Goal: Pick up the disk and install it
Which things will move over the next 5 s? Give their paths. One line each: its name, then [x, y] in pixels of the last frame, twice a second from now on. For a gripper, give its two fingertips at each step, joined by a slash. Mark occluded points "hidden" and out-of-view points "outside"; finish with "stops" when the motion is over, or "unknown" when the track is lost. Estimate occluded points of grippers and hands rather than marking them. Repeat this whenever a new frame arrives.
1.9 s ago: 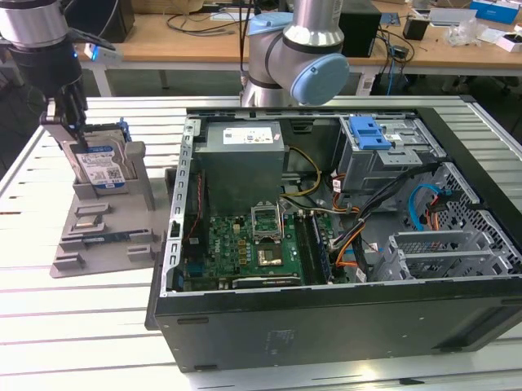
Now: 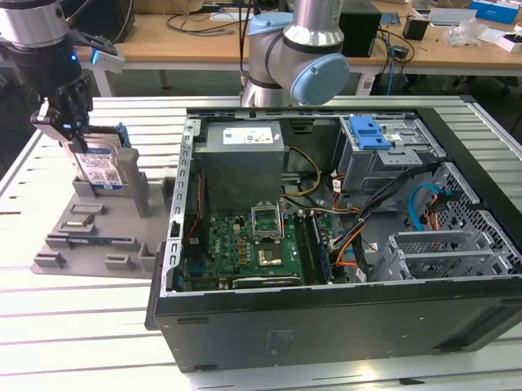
hard disk in blue caddy: [99, 162] [96, 154] [93, 145] [90, 137] [88, 129] [86, 122] [84, 114] [80, 106] [77, 99] [75, 93] [74, 91]
robot gripper: [78, 152]/[84, 143] [75, 143]/[80, 135] [71, 135]/[77, 127] [68, 127]/[73, 119] [64, 118]/[70, 111] [61, 110]/[67, 102] [57, 101]/[63, 94] [53, 91]/[59, 84] [48, 83]/[55, 76] [45, 76]/[51, 69] [44, 74]/[50, 67]

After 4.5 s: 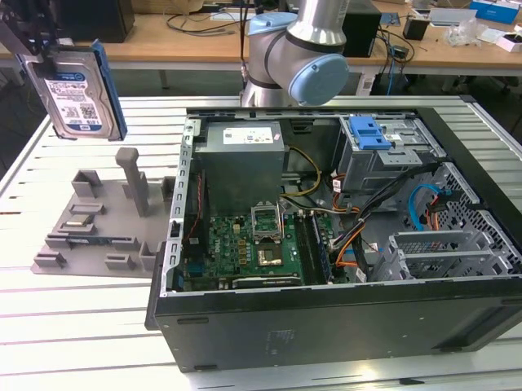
hard disk in blue caddy: [75, 93] [74, 91] [73, 89] [71, 85] [69, 79] [66, 69] [61, 57] [56, 45] [52, 37] [50, 31] [55, 33]
robot gripper: [45, 76]/[51, 69] [44, 74]/[50, 67] [43, 71]/[49, 64] [41, 66]/[47, 60] [37, 59]/[44, 53] [33, 49]/[40, 43] [27, 35]/[34, 29] [19, 20]/[27, 15] [14, 9]/[22, 6] [11, 2]/[19, 0] [17, 3]/[25, 1]

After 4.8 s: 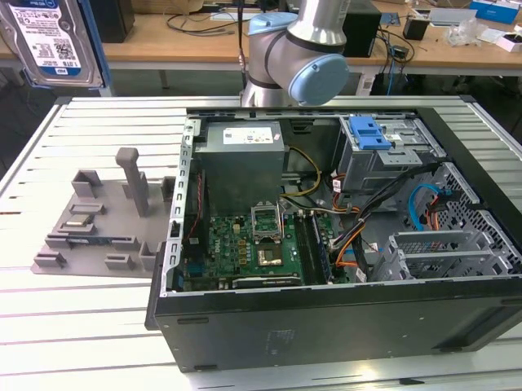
hard disk in blue caddy: [50, 31] [64, 35] [84, 38] [109, 40] [137, 41] [163, 41] [188, 41] [208, 41] [229, 42] [252, 42] [270, 43]
robot gripper: [11, 2]/[19, 0] [26, 5]/[33, 2] [48, 8]/[55, 4] [76, 11]/[82, 7] [107, 13]/[112, 8] [137, 13]/[140, 8] [164, 13]/[167, 8] [186, 14]/[188, 9] [209, 14]/[211, 9] [233, 15]/[234, 10] [254, 16]/[254, 11]

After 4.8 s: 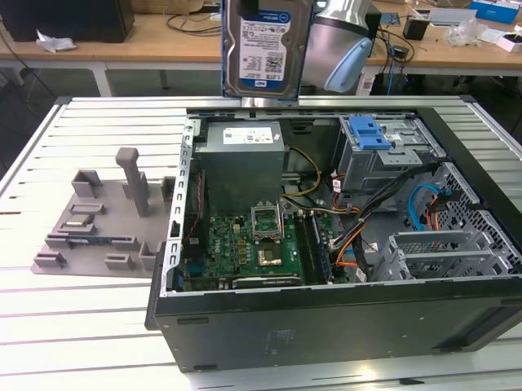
hard disk in blue caddy: [265, 42] [278, 45] [292, 52] [304, 61] [309, 66] [313, 73] [316, 79] [319, 84] [323, 90] [327, 96] [333, 105]
robot gripper: [248, 15]/[248, 11] [263, 17]/[262, 12] [276, 24]/[275, 19] [287, 33]/[285, 27] [291, 38]/[290, 32] [295, 44]/[293, 38] [299, 51]/[297, 44] [302, 57]/[300, 49] [306, 62]/[303, 54] [309, 69]/[307, 60] [315, 78]/[312, 70]

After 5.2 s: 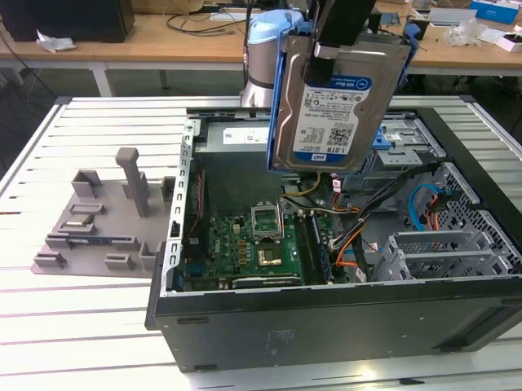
hard disk in blue caddy: [335, 108] [341, 116] [347, 124] [353, 131] [359, 139] [366, 149] [374, 152] [383, 153] [402, 154] [422, 155] [431, 156]
robot gripper: [317, 82]/[314, 73] [323, 91]/[320, 81] [329, 99]/[325, 89] [335, 108]/[331, 97] [342, 116]/[337, 105] [349, 127]/[343, 115] [357, 131]/[351, 119] [369, 133]/[362, 121] [393, 134]/[385, 122] [416, 135]/[407, 123] [427, 136]/[417, 124]

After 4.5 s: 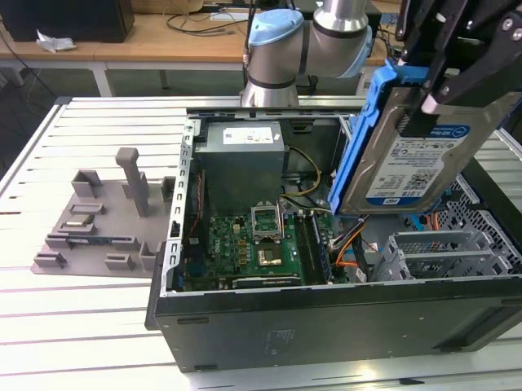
hard disk in blue caddy: [422, 155] [431, 156] [440, 157] [449, 158] [459, 158] [465, 160] [468, 162] [472, 164] [475, 166] [478, 169] [482, 175]
robot gripper: [416, 135]/[407, 123] [427, 136]/[417, 124] [437, 137]/[427, 125] [448, 139]/[437, 126] [458, 140]/[447, 127] [465, 141]/[453, 129] [468, 144]/[456, 132] [472, 146]/[460, 134] [475, 148]/[463, 136] [478, 153]/[466, 140] [480, 159]/[468, 147]

